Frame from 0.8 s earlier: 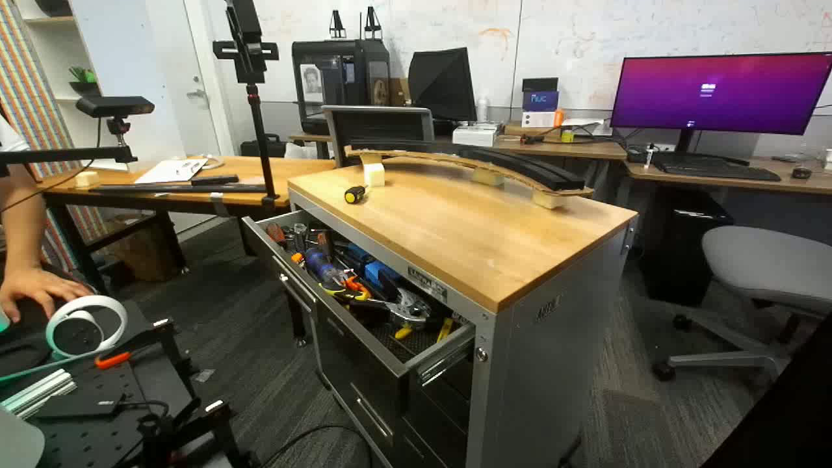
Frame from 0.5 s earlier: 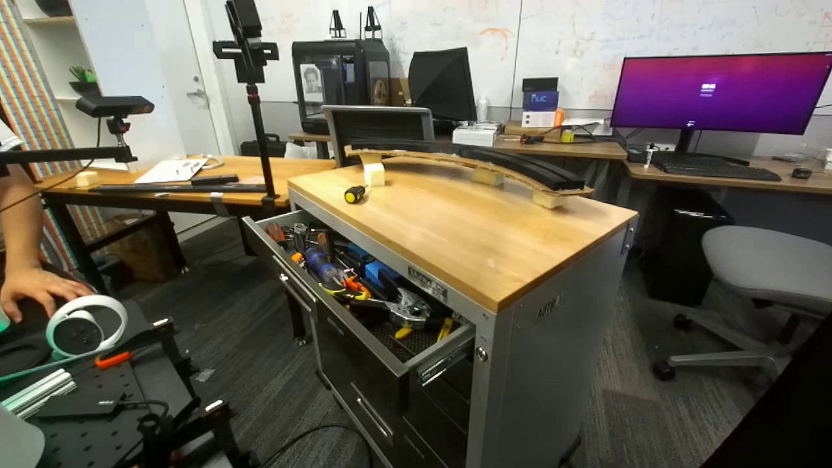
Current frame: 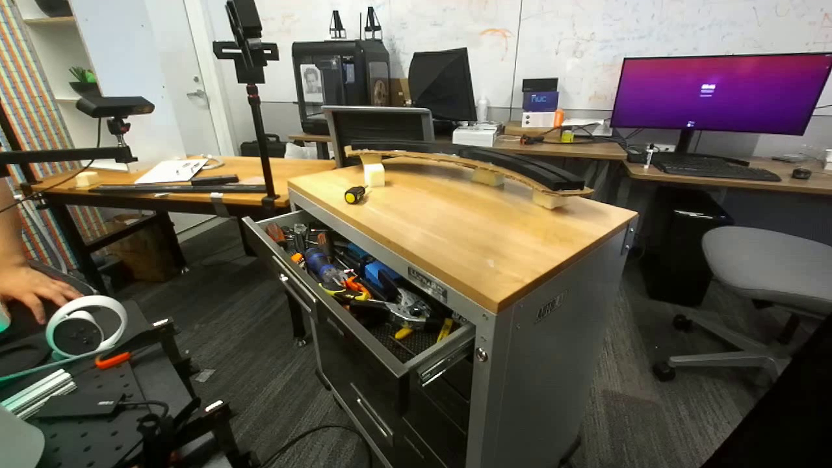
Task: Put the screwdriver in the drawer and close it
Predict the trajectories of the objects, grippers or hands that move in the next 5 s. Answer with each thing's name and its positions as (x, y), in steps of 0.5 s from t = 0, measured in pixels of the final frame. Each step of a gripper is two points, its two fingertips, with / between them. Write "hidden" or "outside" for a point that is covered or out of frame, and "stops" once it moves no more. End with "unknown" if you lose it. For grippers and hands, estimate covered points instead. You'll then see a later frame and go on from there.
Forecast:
black and yellow screwdriver: (355, 195) (355, 195) (355, 195) (355, 195) (355, 195) (344, 195) (333, 194) (319, 200) (297, 232) (289, 244) (290, 244)
gripper: (260, 67)/(256, 71) (260, 68)/(256, 72) (312, 130)/(305, 124) (344, 187)/(336, 175) (349, 197)/(340, 184) (366, 200)/(356, 189) (363, 199)/(356, 191) (317, 205)/(312, 196) (288, 209)/(283, 195) (266, 225)/(270, 215) (223, 259)/(230, 254)

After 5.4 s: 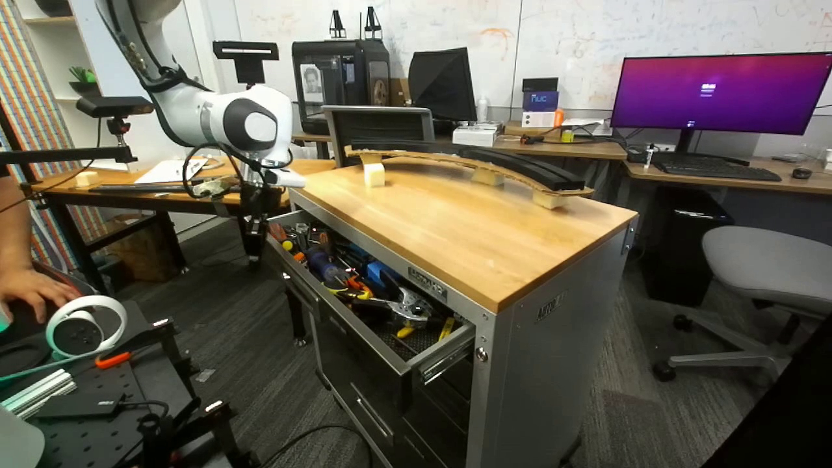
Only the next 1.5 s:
wide black tool drawer: (360, 290) (369, 285) (378, 280) (386, 276)
gripper: (255, 272)/(256, 270) (291, 258)/(291, 258) (323, 243)/(323, 243) (327, 242)/(327, 241)

